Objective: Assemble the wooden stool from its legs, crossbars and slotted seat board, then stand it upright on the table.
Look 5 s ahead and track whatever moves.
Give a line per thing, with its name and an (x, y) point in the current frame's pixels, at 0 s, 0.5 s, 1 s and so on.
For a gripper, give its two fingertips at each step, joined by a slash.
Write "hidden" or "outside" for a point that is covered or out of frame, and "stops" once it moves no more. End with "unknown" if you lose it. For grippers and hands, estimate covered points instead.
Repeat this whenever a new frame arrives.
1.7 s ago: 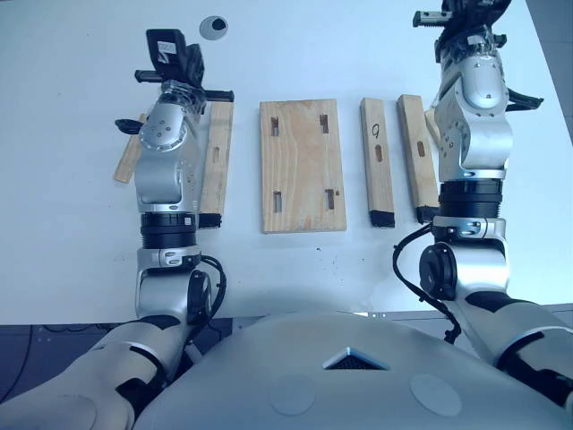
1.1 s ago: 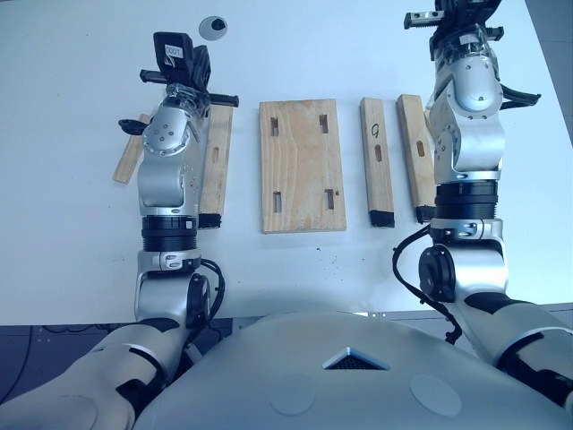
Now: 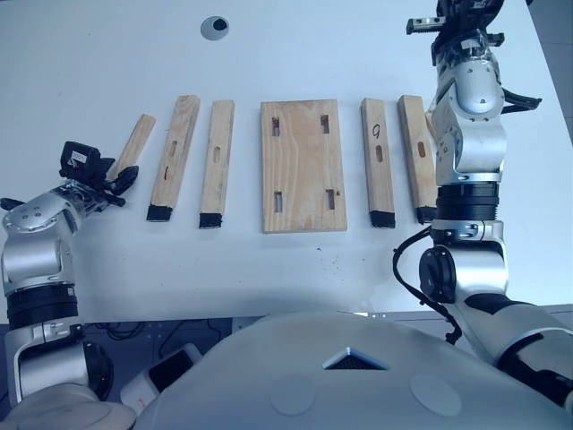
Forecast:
plain wooden crossbar: (132, 148) (186, 90) (241, 33) (294, 27) (303, 32) (314, 38) (372, 50) (414, 63) (454, 117) (450, 126) (442, 134)
left gripper: (115, 159)/(138, 167) (169, 100)/(191, 110) (224, 41)/(244, 53) (280, 30)/(300, 45) (287, 35)/(308, 52) (279, 45)/(302, 63) (248, 62)/(273, 80) (187, 60)/(201, 61) (181, 78)/(186, 77) (187, 82)/(192, 81) (191, 89)/(197, 89)
right gripper: (449, 0)/(462, 0) (398, 0)/(414, 0) (348, 0)/(366, 0) (318, 0)/(332, 0) (317, 0)/(329, 0) (332, 3)/(346, 3) (386, 14)/(402, 11) (422, 23)/(437, 20) (463, 88)/(476, 86) (457, 102)/(471, 101) (440, 122)/(456, 118)

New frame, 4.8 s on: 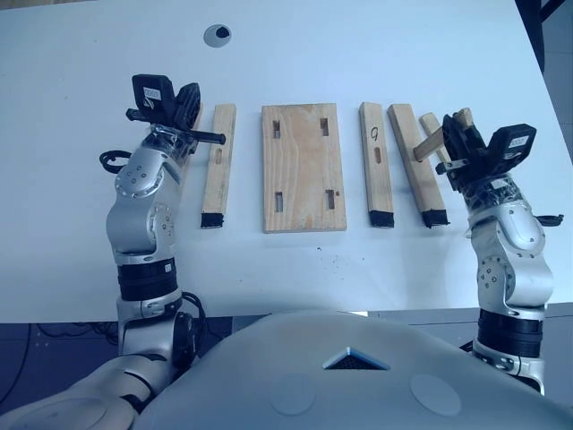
plain wooden crossbar: (443, 134) (441, 134) (439, 134) (440, 129) (457, 109) (454, 109) (451, 108) (456, 80) (466, 34) hidden (381, 5)
black-tipped wooden leg: (418, 165) (421, 162) (425, 159) (428, 154) (432, 142) (431, 140) (429, 139) (431, 122) (435, 94) (391, 33) (376, 50)
wooden leg marked 9: (377, 164) (376, 164) (376, 165) (373, 165) (365, 166) stops
black-tipped wooden crossbar: (441, 145) (442, 145) (442, 145) (444, 144) (450, 136) (450, 135) (450, 134) (452, 132) (454, 130) stops
left gripper: (192, 84)/(198, 84) (190, 96)/(195, 96) (187, 108)/(192, 107) (185, 118)/(189, 117) (184, 119)/(188, 118) (181, 119)/(185, 118) (178, 118)/(182, 117) (178, 93)/(183, 92) (182, 52)/(186, 51) (238, 4)/(257, 4) (264, 0)/(302, 0)
right gripper: (445, 116)/(460, 114) (433, 132)/(449, 124) (421, 148)/(438, 134) (412, 158)/(431, 139) (415, 146)/(437, 127) (414, 146)/(435, 127) (412, 145)/(434, 126) (414, 128)/(434, 106) (418, 100)/(435, 73) (360, 13)/(378, 4) (352, 40)/(373, 17)

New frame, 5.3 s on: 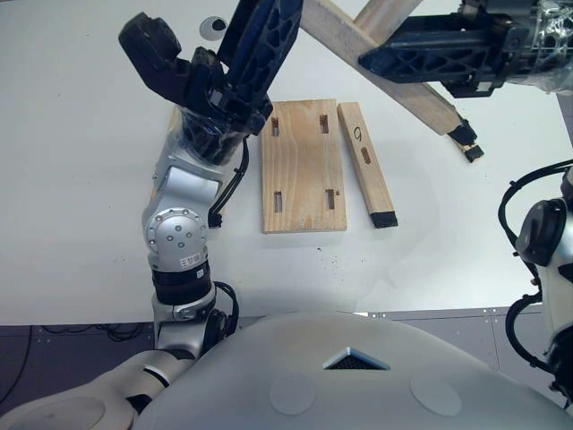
slotted wooden seat board: (303, 167) (303, 167) (303, 167) (303, 167) (303, 167) (303, 167) (303, 167) (303, 167) (303, 164) (309, 159) (311, 157)
plain wooden crossbar: (394, 7) (302, 7) (209, 7) (296, 100) (289, 94) (289, 101) (286, 110) (285, 112) (301, 141) (320, 160) (325, 163)
black-tipped wooden leg: (378, 64) (293, 50) (208, 36) (237, 124) (224, 121) (215, 122) (212, 128) (214, 129) (226, 142) (247, 152) (253, 157)
left gripper: (265, 0)/(300, 0) (179, 0)/(204, 0) (93, 0)/(107, 0) (204, 79)/(233, 92) (202, 77)/(221, 100) (195, 77)/(212, 104) (193, 81)/(208, 108) (197, 85)/(210, 113) (220, 106)/(227, 144) (246, 125)/(252, 166) (202, 150)/(225, 172)
right gripper: (358, 61)/(380, 32) (364, 35)/(382, 16) (369, 9)/(385, 0) (425, 0)/(439, 0) (421, 0)/(434, 0) (410, 0)/(422, 0) (400, 0)/(411, 0) (393, 0)/(404, 0) (394, 2)/(402, 0) (393, 11)/(400, 6) (407, 17)/(414, 12)

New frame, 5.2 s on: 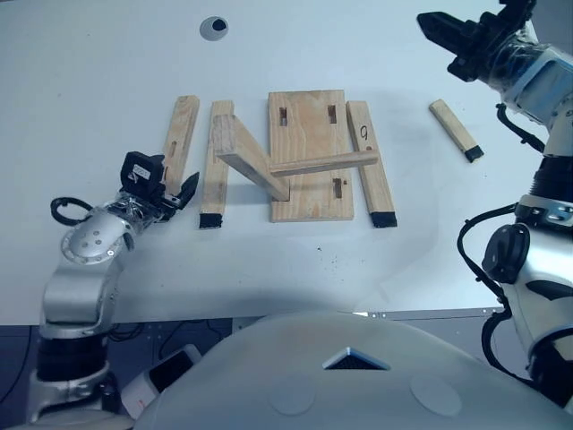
wooden leg marked with a stroke: (173, 159) (169, 155) (160, 147) hidden hidden hidden (300, 2) hidden (398, 44) (423, 108) (405, 117)
left gripper: (166, 163)/(199, 172) (138, 164)/(170, 174) (145, 135)/(168, 142) (203, 0)/(218, 0) (269, 0)/(289, 1) (285, 0)/(306, 5) (268, 0)/(290, 7) (200, 0)/(226, 0) (170, 0)/(199, 0) (193, 0)/(218, 0) (200, 0)/(226, 0)
right gripper: (417, 18)/(424, 13) (438, 49)/(446, 47) (442, 45)/(452, 44) (421, 0)/(443, 0) outside outside outside outside (426, 37)/(433, 23) (433, 96)/(435, 62) (411, 106)/(414, 71)

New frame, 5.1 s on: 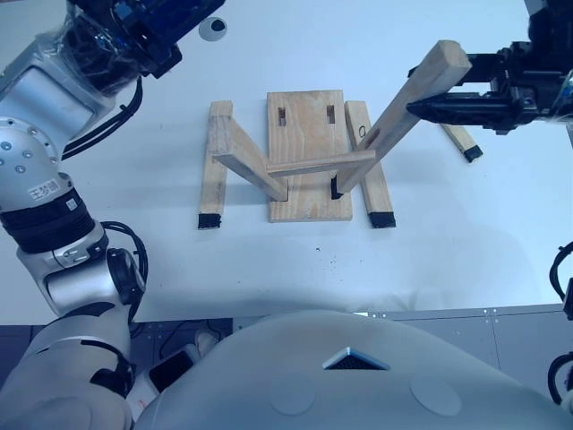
slotted wooden seat board: (310, 156) (310, 156) (308, 157) (307, 157) (304, 159) (298, 158) (290, 156) (284, 156) (288, 163) (291, 157) (291, 144)
plain wooden crossbar: (322, 164) (323, 170) (321, 171) (319, 170) (314, 166) (303, 166) (286, 166) (272, 169) (276, 179) (283, 171) (278, 151)
black-tipped wooden leg: (249, 159) (250, 166) (249, 167) (247, 167) (239, 167) (230, 165) (214, 160) (198, 154) (201, 160) (210, 154) (208, 128)
wooden leg marked with a stroke: (401, 119) (394, 135) (387, 136) (387, 138) (386, 145) (373, 143) (357, 146) (343, 158) (347, 174) (354, 161) (345, 143)
black-tipped wooden crossbar: (457, 131) (457, 131) (457, 131) (455, 131) (449, 131) (445, 129) (447, 128) (456, 129) stops
left gripper: (201, 0)/(227, 0) (277, 15)/(302, 59) (319, 142)/(326, 184) (317, 159)/(321, 188) (309, 159)/(313, 186) (300, 159)/(303, 186) (301, 160)/(306, 185) (287, 99)/(293, 133) (171, 5)/(178, 33) (168, 91)/(174, 96) (223, 131)/(227, 137)
right gripper: (406, 107)/(409, 73) (395, 138)/(397, 99) (384, 138)/(387, 98) (386, 143)/(389, 102) (388, 154)/(391, 113) (371, 151)/(376, 111) (340, 165)/(346, 126) (308, 197)/(315, 159) (318, 211)/(325, 171) (342, 201)/(352, 164) (324, 152)/(333, 131)

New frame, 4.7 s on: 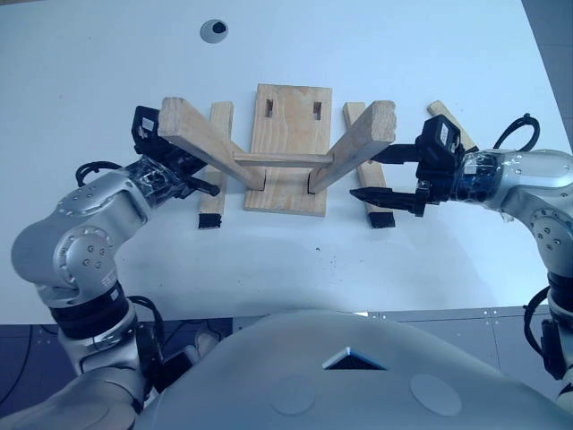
slotted wooden seat board: (290, 150) (291, 141) (296, 146) (301, 151) (301, 157) (295, 152) (289, 172) (292, 168) (290, 164) (287, 161) (286, 159)
plain wooden crossbar: (283, 160) (274, 144) (254, 130) (239, 119) (240, 115) (228, 102) (222, 112) (257, 69) (264, 64) (270, 59) (276, 55)
black-tipped wooden leg: (211, 144) (205, 116) (205, 90) (207, 69) (220, 65) (224, 54) (235, 58) (304, 49) (312, 50) (320, 51) (327, 51)
wooden leg marked with a stroke: (354, 147) (339, 140) (294, 151) (257, 161) (247, 160) (210, 142) (183, 141) (200, 70) (207, 63) (215, 57) (221, 52)
black-tipped wooden leg: (215, 165) (215, 165) (212, 165) (211, 165) (209, 163) (198, 158) stops
wooden leg marked 9: (369, 163) (369, 163) (378, 169) (387, 173) (390, 175) stops
left gripper: (220, 145)/(224, 150) (226, 122)/(229, 127) (235, 149)/(238, 154) (241, 171)/(243, 175) (230, 162)/(232, 167) (194, 163)/(196, 168) (250, 209)/(251, 213) (246, 172)/(248, 176) (219, 145)/(224, 147) (192, 118)/(200, 119) (169, 103)/(179, 102)
right gripper: (349, 192)/(363, 157) (307, 126)/(313, 114) (327, 116)/(329, 107) (343, 119)/(343, 113) (342, 149)/(345, 145) (338, 105)/(340, 100) (323, 139)/(325, 135) (335, 167)/(336, 162) (366, 137)/(367, 131) (396, 108)/(398, 101) (428, 94)/(434, 85)

